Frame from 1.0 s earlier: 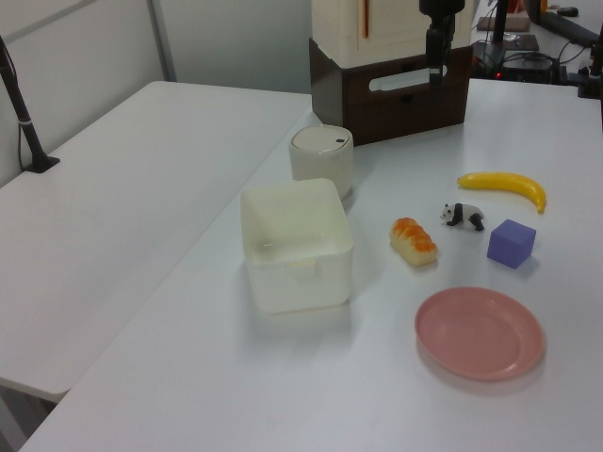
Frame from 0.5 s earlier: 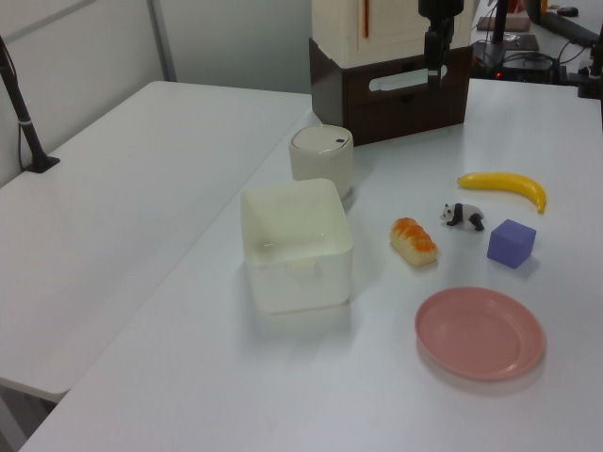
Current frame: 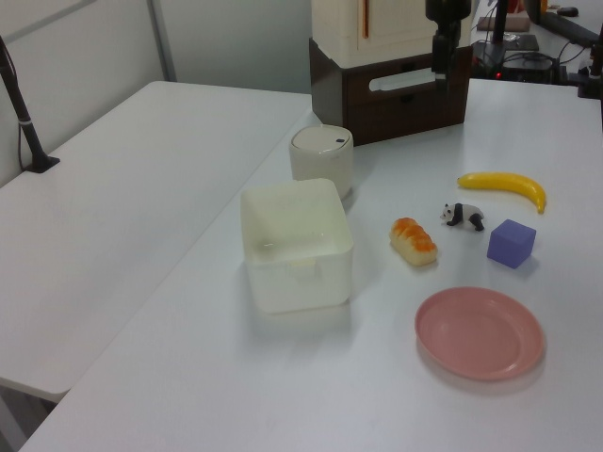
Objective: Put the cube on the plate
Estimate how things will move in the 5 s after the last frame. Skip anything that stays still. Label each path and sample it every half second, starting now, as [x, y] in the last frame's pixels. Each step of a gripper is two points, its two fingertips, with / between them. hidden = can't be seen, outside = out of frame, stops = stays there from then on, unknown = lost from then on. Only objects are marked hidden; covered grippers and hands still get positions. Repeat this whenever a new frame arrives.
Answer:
purple cube: [512, 243] [512, 243] [512, 243] [512, 243] [512, 243] [509, 242] [496, 229] [499, 273] [485, 302] [481, 307] [481, 307]
gripper: [451, 69]/[443, 91] [487, 91]/[484, 114] [507, 141]/[508, 166] [521, 190]/[506, 217] [519, 216]/[498, 242] [517, 236]/[501, 256] [498, 219]/[486, 236] [498, 260]/[498, 283] [487, 276]/[490, 315] [462, 213]/[459, 250] [432, 117]/[421, 143]

